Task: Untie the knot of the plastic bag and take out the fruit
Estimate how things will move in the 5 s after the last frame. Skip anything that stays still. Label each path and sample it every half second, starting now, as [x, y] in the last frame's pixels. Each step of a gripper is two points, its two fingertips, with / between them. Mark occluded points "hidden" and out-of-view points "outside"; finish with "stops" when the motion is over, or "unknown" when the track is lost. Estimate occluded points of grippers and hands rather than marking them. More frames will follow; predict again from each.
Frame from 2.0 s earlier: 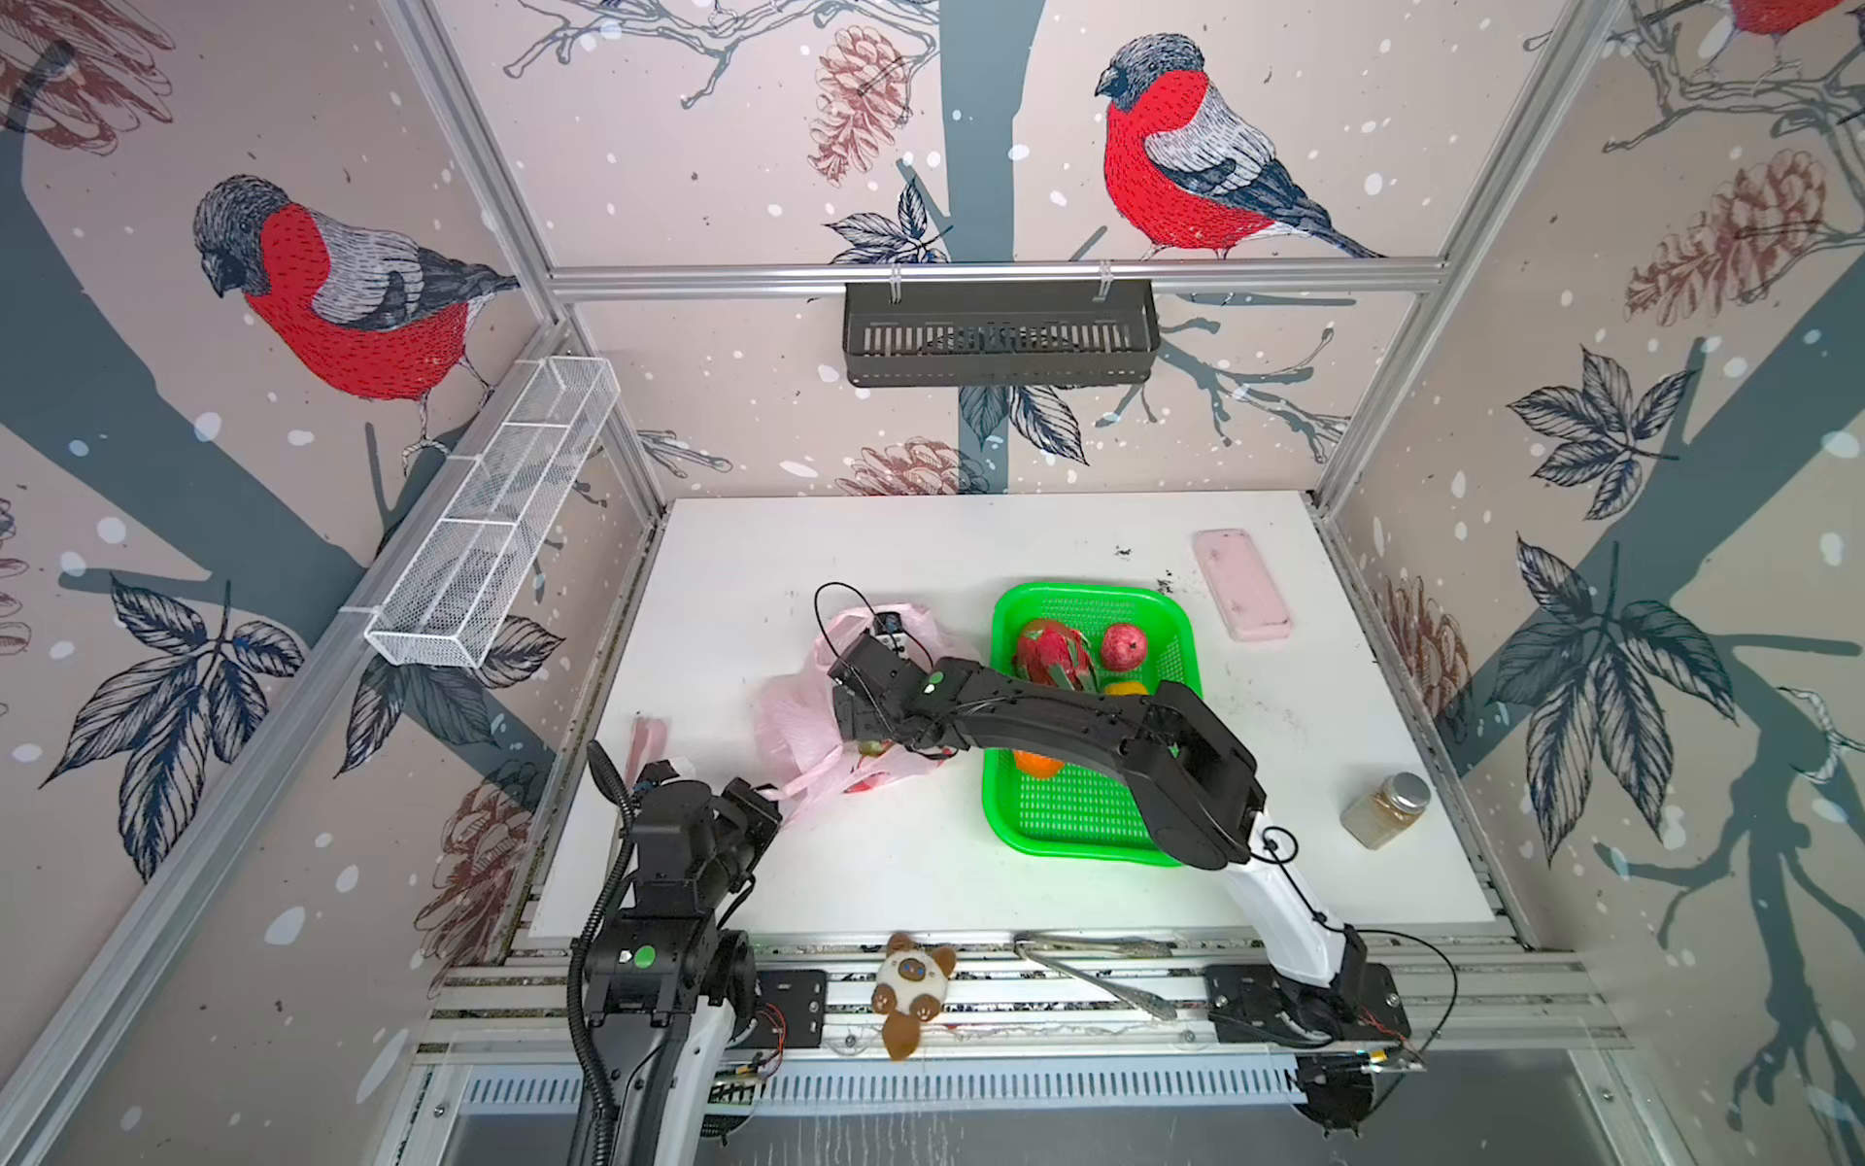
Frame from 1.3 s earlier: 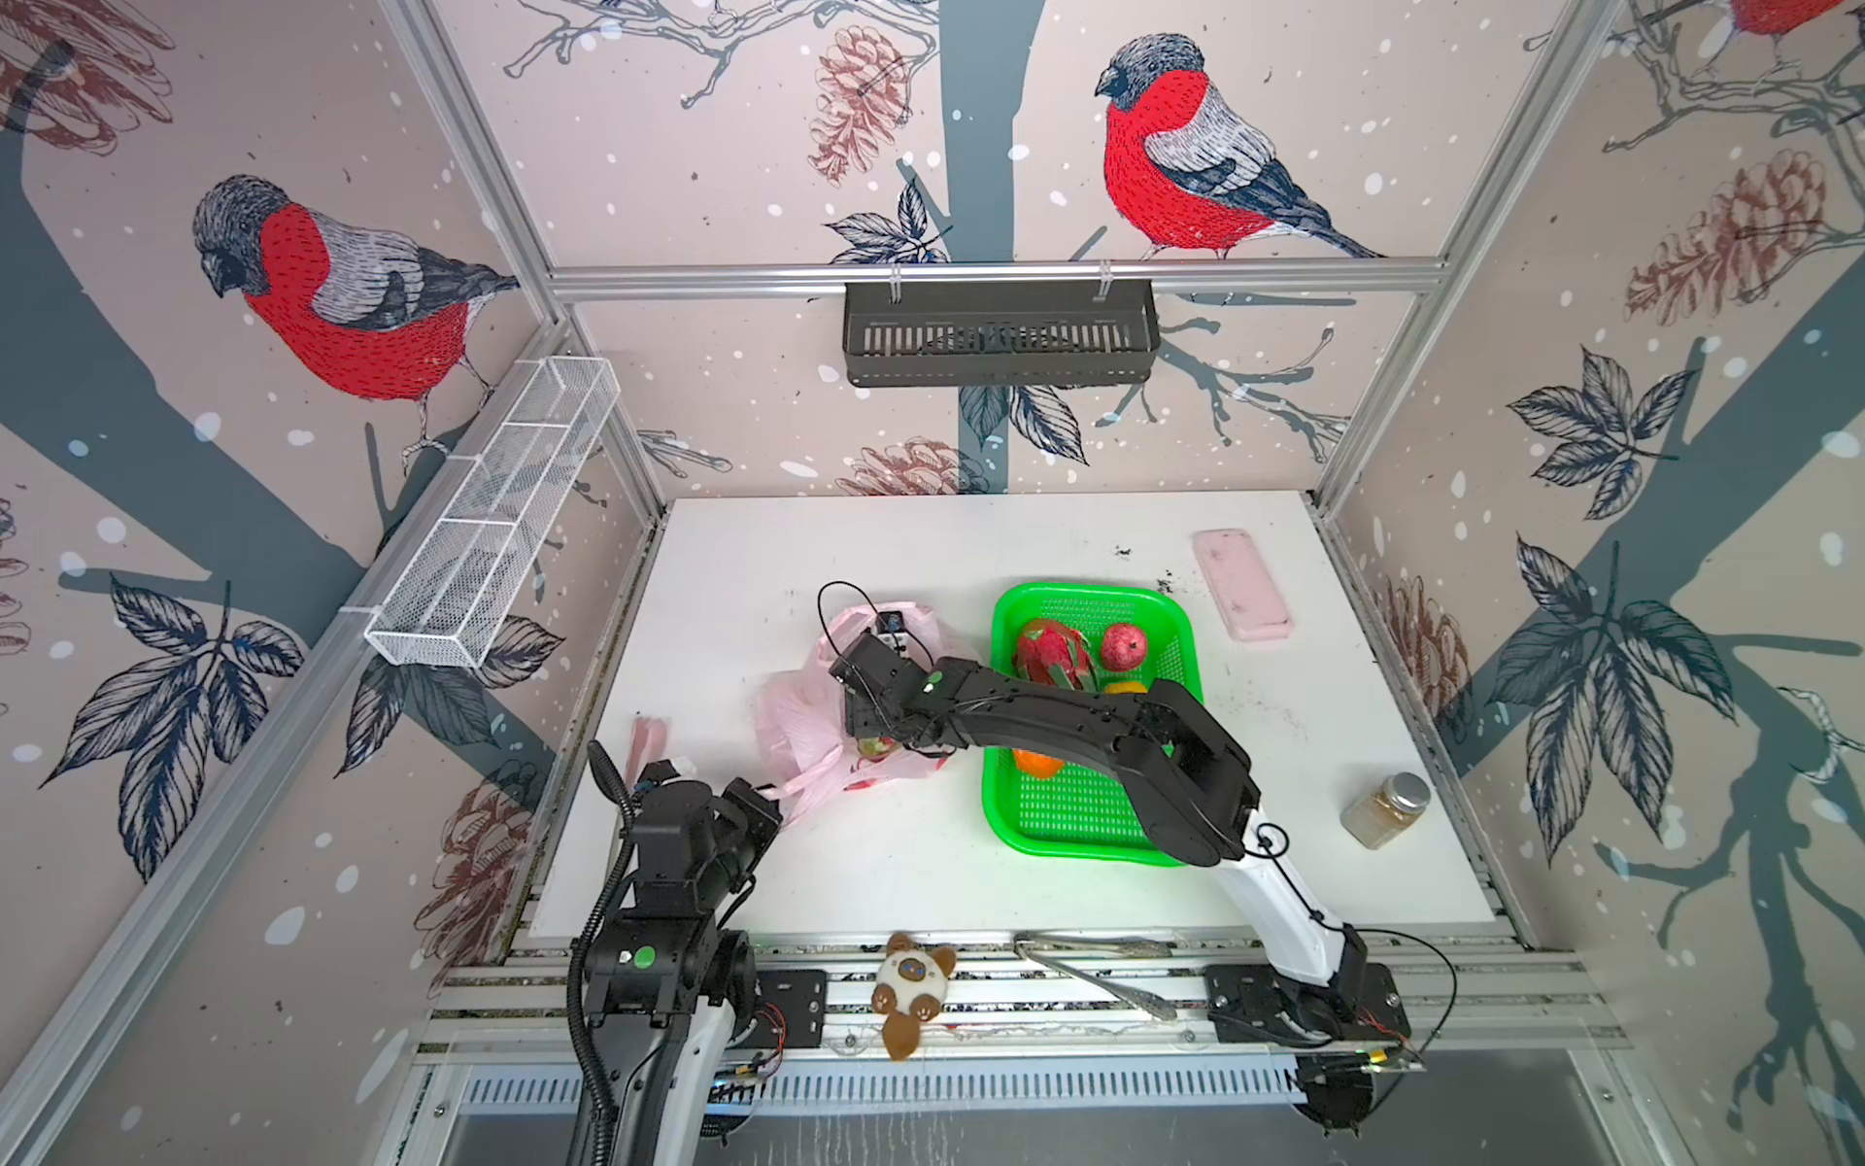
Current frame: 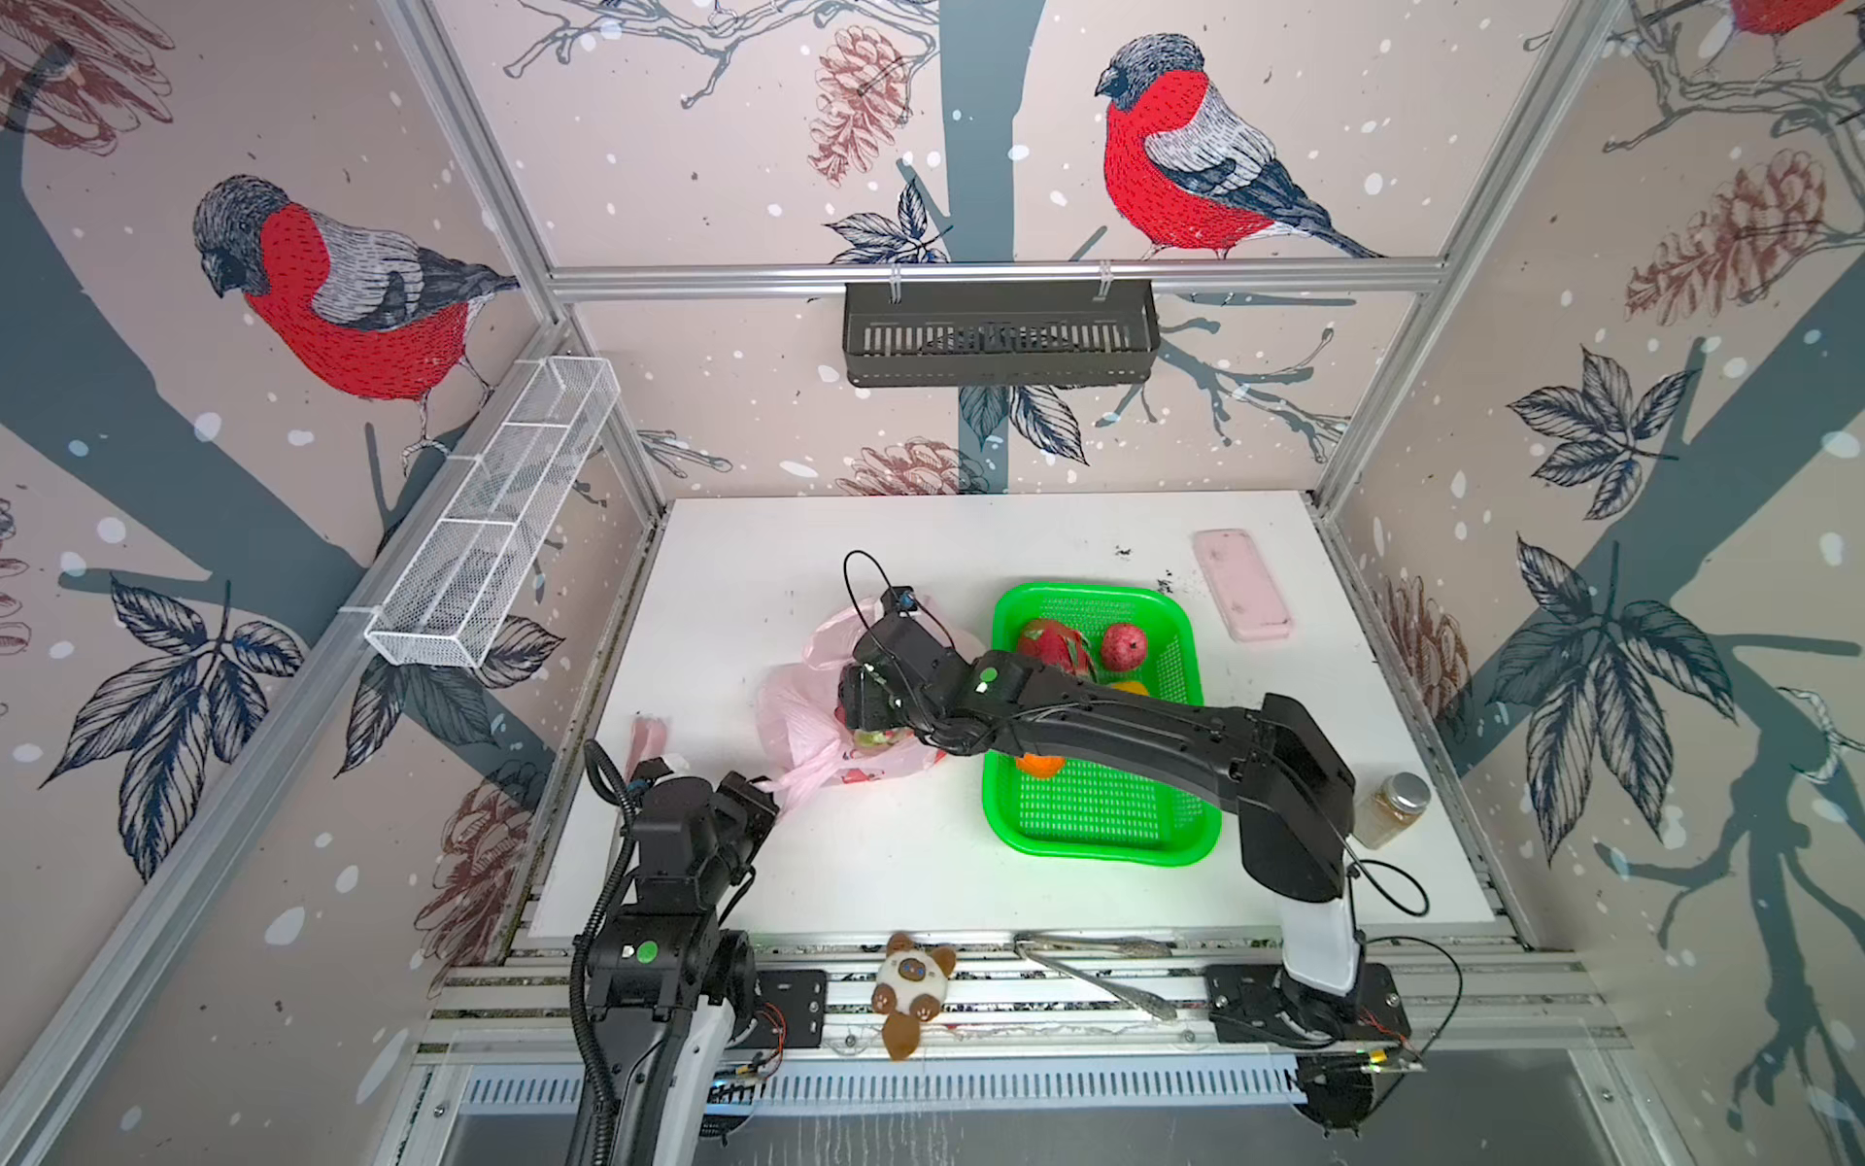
red dragon fruit: [868, 714] [860, 714] [868, 718] [884, 720] [939, 733] [1051, 732] [1108, 751] [1110, 768] stops
robot's left gripper: [767, 781]/[767, 780] [754, 756]/[754, 756] [739, 735]/[740, 734] [726, 716]/[727, 716] [713, 690]/[714, 690] [710, 674]/[710, 673] stops
robot's right gripper: [842, 690]/[897, 684] [830, 701]/[885, 690] [843, 713]/[897, 694] [858, 730]/[912, 701] [916, 755]/[969, 723] [1023, 735]/[1081, 727] [1092, 726]/[1150, 741] [1096, 738]/[1148, 764] [1098, 747]/[1147, 779] stops

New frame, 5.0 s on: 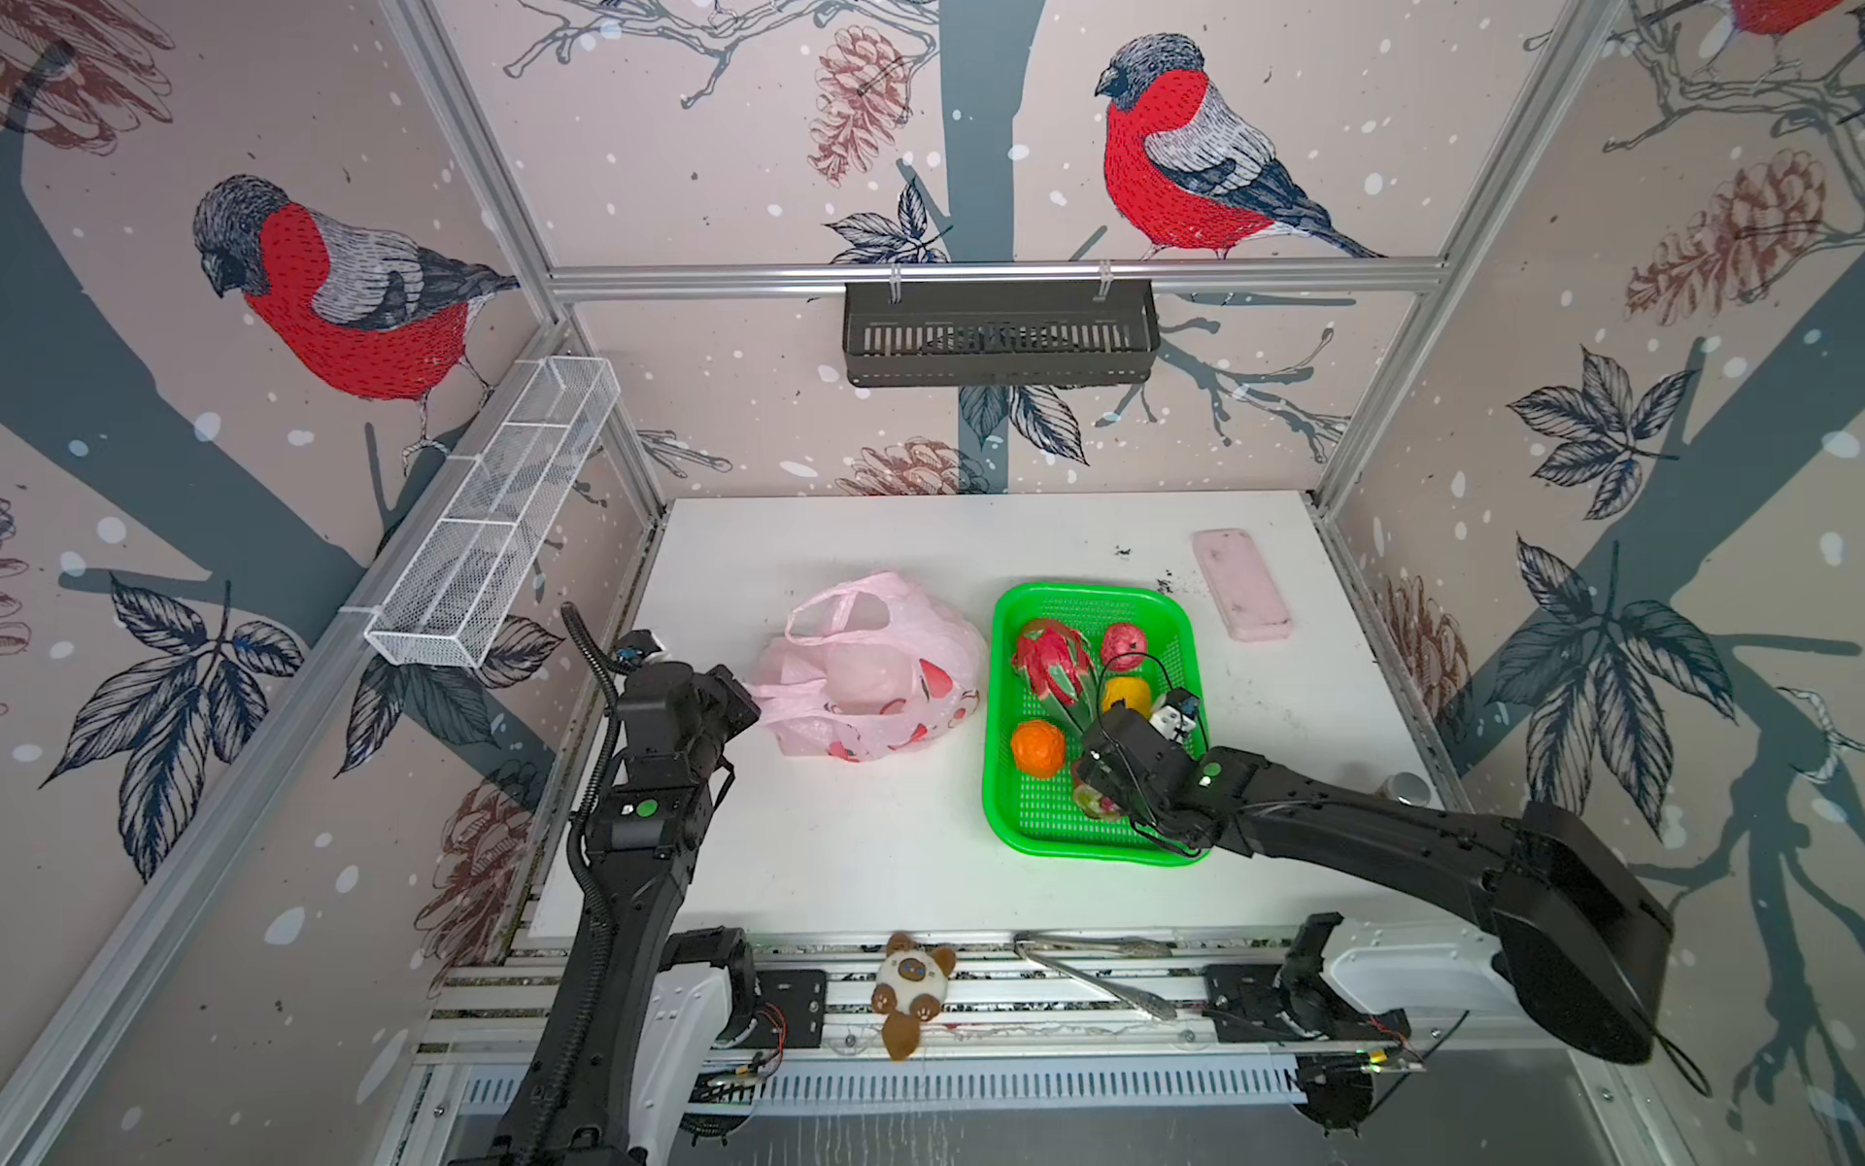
robot's left gripper: [723, 675]/[724, 675] [723, 675]/[724, 675] [723, 675]/[724, 675] [723, 676]/[724, 675] [725, 671]/[725, 670] [703, 660]/[733, 640] [721, 678]/[756, 658] [746, 694]/[785, 676] [750, 716]/[792, 695] [759, 737]/[803, 717] [765, 739]/[807, 723]
robot's right gripper: [1090, 752]/[1137, 783] [1084, 747]/[1130, 778] [1074, 742]/[1130, 779] [1073, 744]/[1135, 783] [1077, 738]/[1140, 779] [1091, 730]/[1154, 773] [1102, 719]/[1165, 761] [1103, 715]/[1166, 754] [1096, 714]/[1162, 748] [958, 709]/[1028, 703] [814, 748]/[880, 708]

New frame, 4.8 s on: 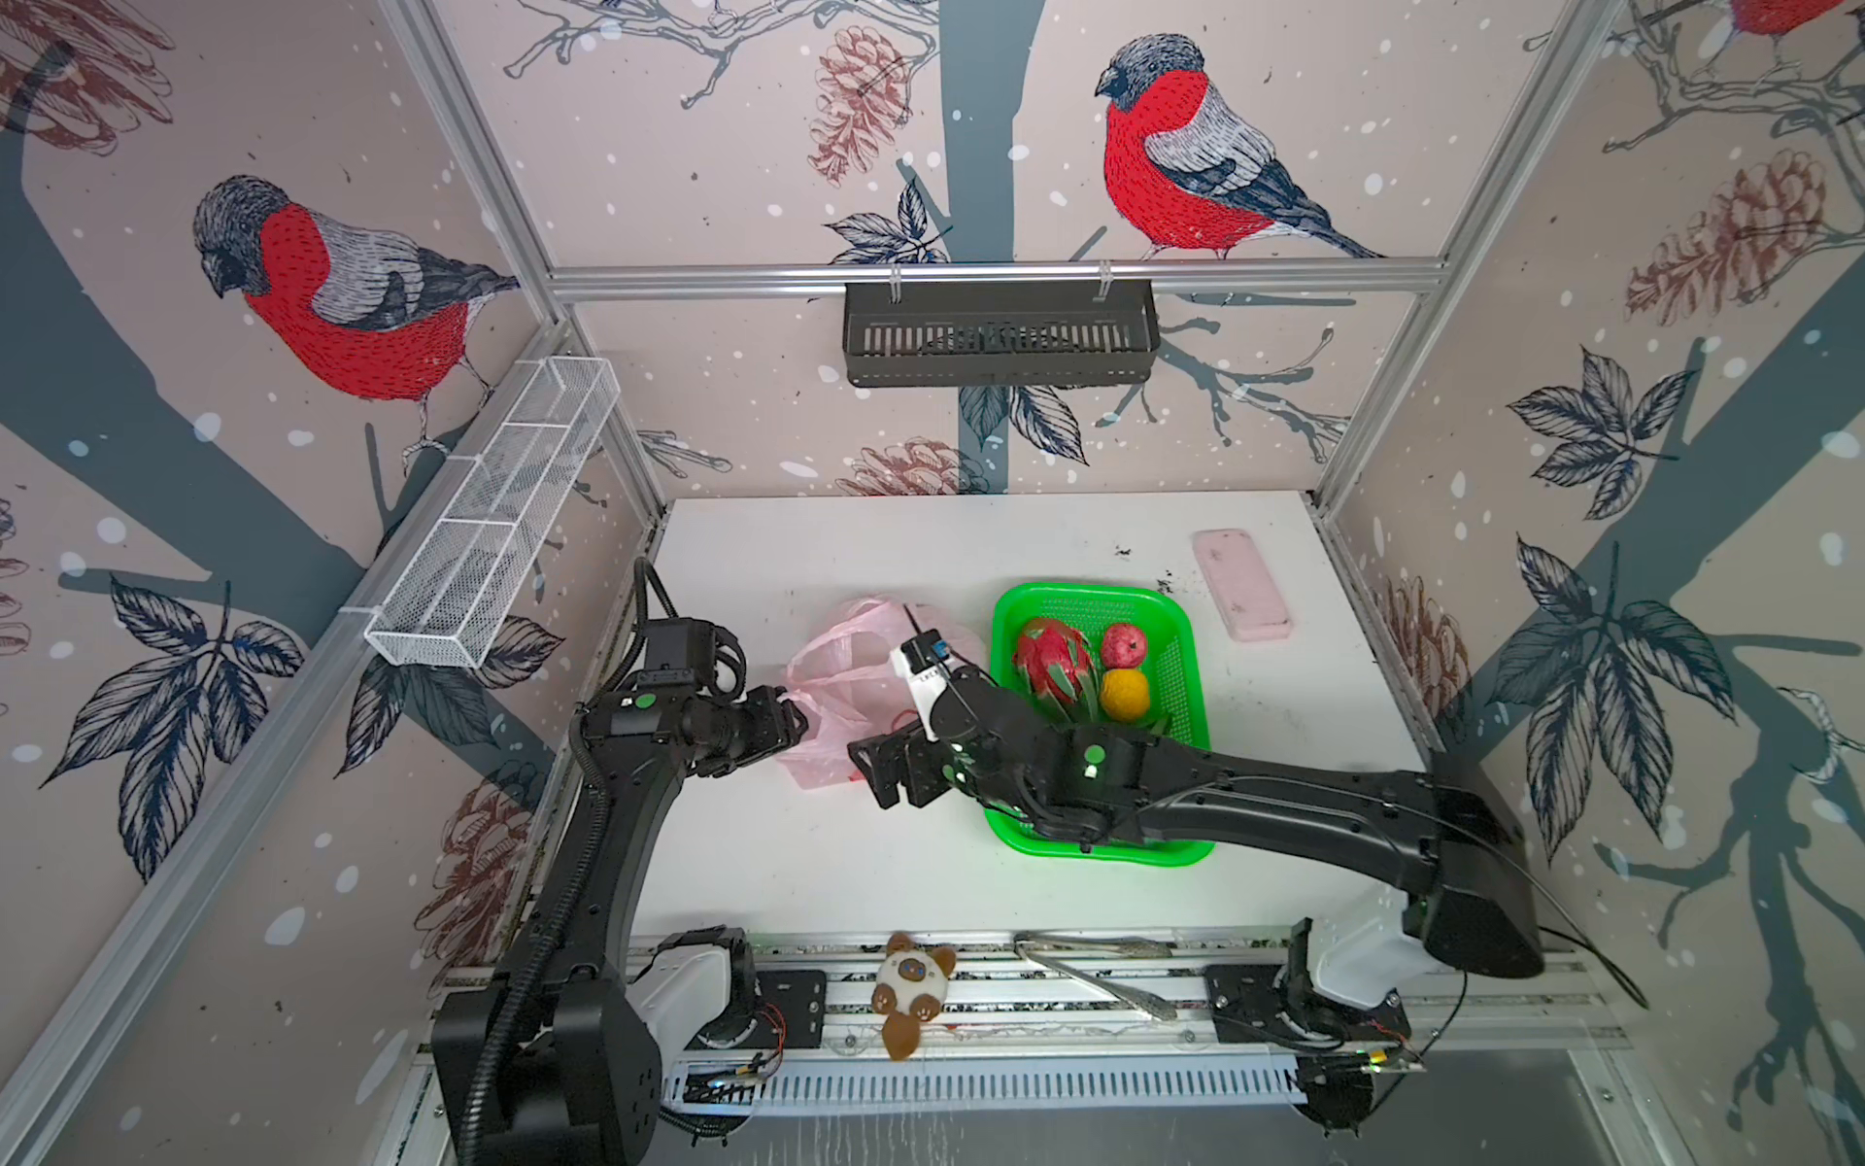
robot's left gripper: [763, 740]/[805, 722] [765, 739]/[807, 725] [759, 721]/[801, 709] [757, 709]/[800, 699] [758, 704]/[801, 694] [763, 690]/[806, 682] [760, 678]/[802, 670] [773, 670]/[811, 664] [793, 673]/[827, 668] [803, 694]/[836, 689] [816, 702]/[847, 702]
robot's right gripper: [852, 747]/[918, 712] [793, 719]/[857, 683] [785, 702]/[845, 669] [788, 692]/[844, 663] [793, 686]/[849, 658] [797, 672]/[853, 644] [795, 659]/[851, 631] [804, 656]/[848, 631] [814, 664]/[866, 638] [827, 640]/[864, 626] [813, 611]/[849, 599]

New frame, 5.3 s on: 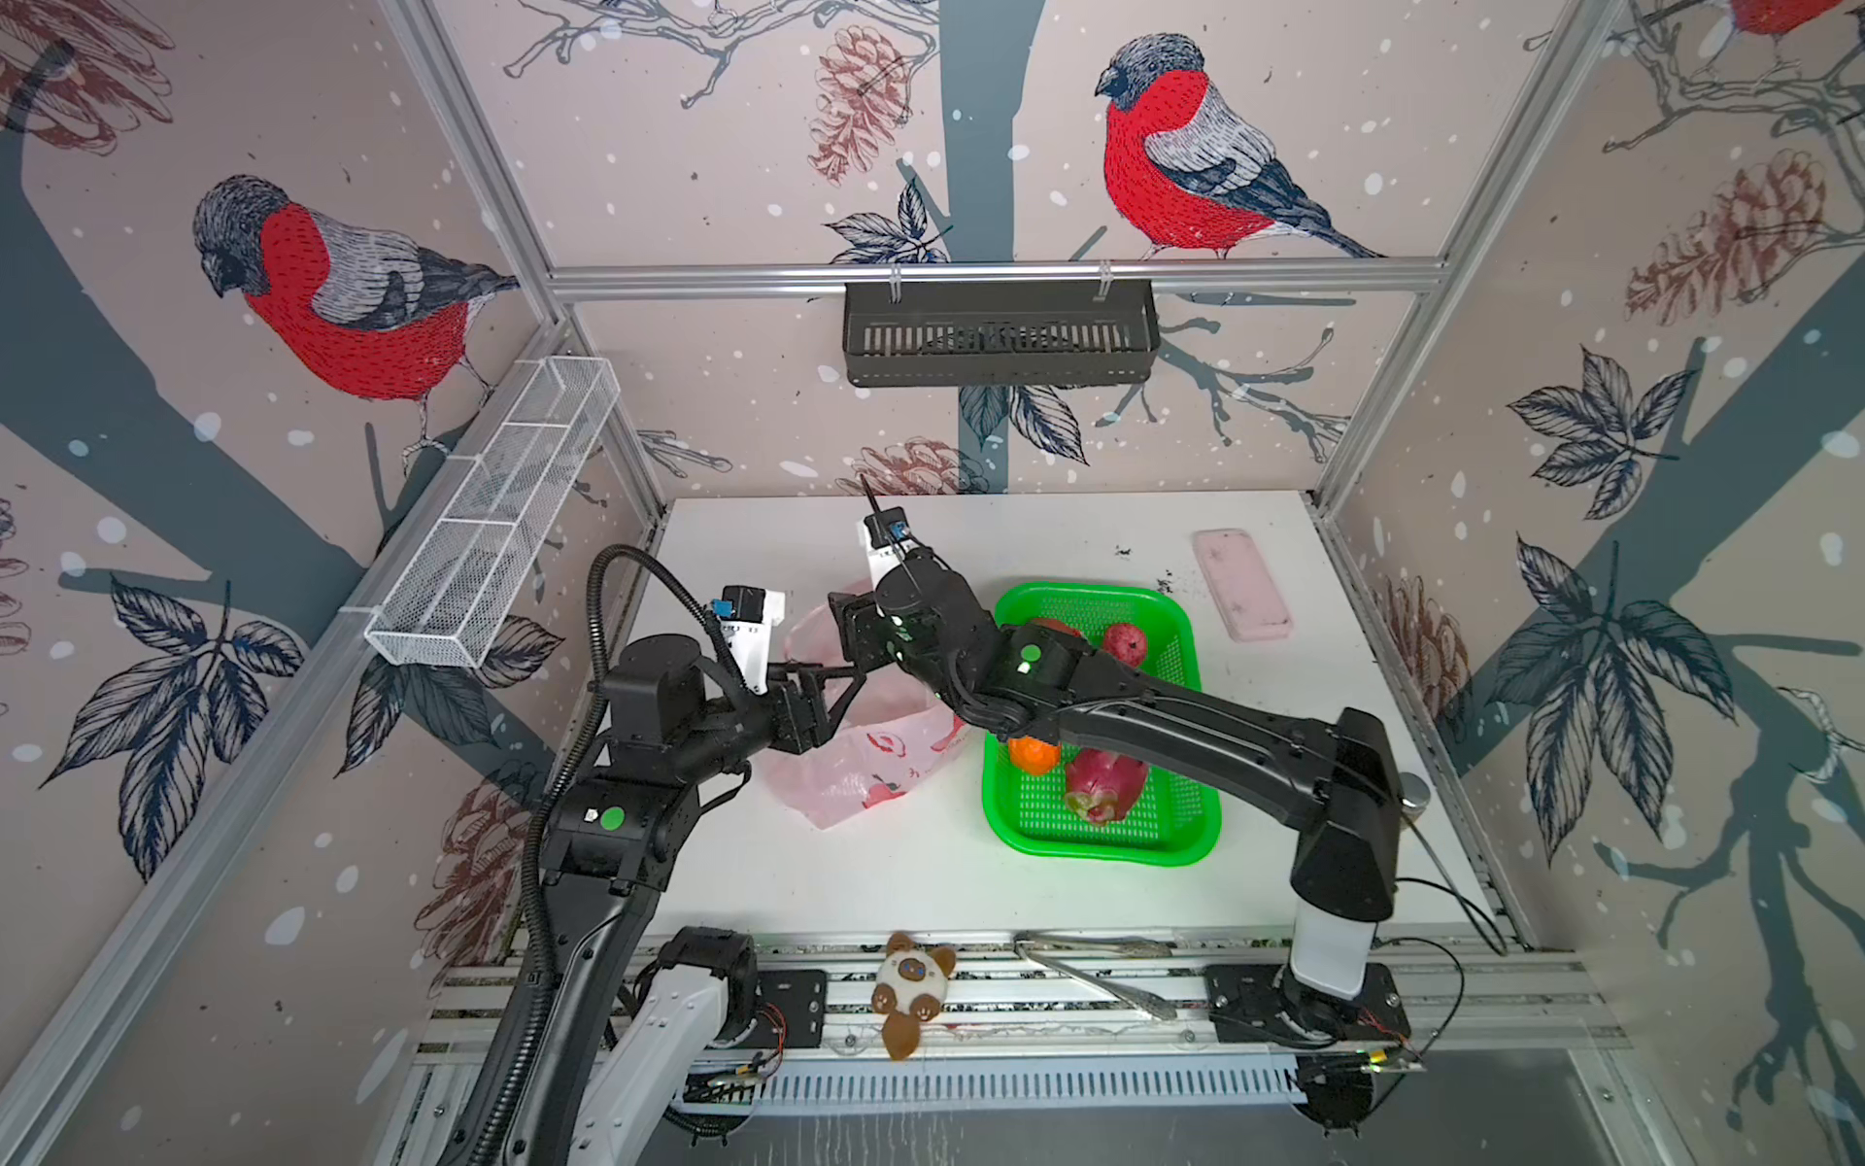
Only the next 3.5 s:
robot's left gripper: [825, 667]/[863, 672] [749, 592]/[814, 583] [685, 653]/[751, 621] [694, 685]/[762, 662] [709, 687]/[780, 676] [705, 657]/[776, 645] stops
robot's right gripper: [829, 601]/[878, 584] [1012, 606]/[1094, 599] [1245, 662]/[1326, 687] [1257, 673]/[1335, 695] [1246, 649]/[1322, 667] stops

